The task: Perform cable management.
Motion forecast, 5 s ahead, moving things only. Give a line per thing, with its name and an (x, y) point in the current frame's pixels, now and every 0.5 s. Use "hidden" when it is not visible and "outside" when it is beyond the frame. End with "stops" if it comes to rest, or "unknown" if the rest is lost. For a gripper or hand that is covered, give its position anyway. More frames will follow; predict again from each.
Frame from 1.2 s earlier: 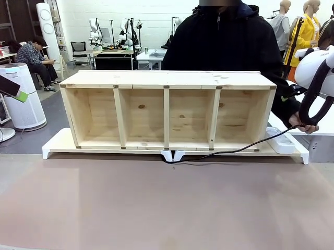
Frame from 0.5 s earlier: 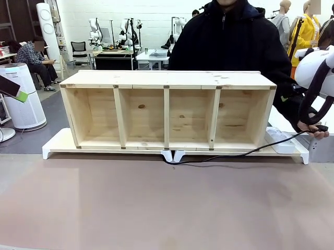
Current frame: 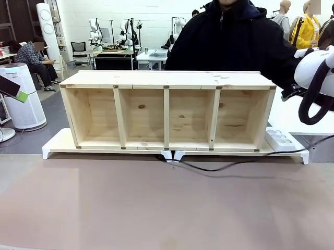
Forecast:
black power cord with plug: (258, 159) (258, 175) (260, 185) (263, 186) stops

